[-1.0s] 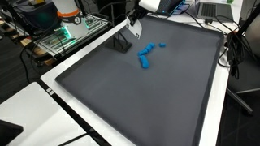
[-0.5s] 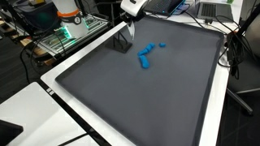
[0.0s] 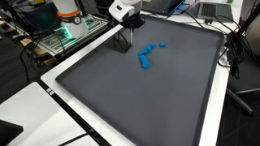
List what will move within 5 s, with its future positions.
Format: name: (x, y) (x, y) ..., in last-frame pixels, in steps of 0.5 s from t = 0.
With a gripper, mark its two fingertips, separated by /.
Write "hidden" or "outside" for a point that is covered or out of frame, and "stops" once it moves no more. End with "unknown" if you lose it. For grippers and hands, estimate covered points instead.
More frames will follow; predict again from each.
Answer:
white dough scraper with markers: (132, 35) (128, 38) (127, 40) (126, 41) (126, 41) (125, 41) (124, 41) (124, 42) stops
gripper: (131, 31)/(132, 31) (129, 34)/(129, 34) (128, 36)/(129, 37) (128, 38)/(129, 38) (128, 38)/(129, 38) (128, 37)/(128, 37) (126, 37)/(127, 37) (126, 39)/(127, 39) stops

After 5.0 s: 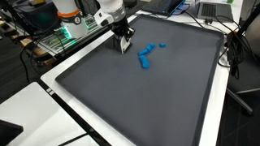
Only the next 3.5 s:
gripper: (127, 41)/(127, 41) (127, 41)/(127, 41) (122, 41)/(128, 43) (119, 38)/(133, 40) (120, 35)/(134, 36) (118, 29)/(134, 30) (121, 22)/(139, 21) (132, 12)/(151, 7)

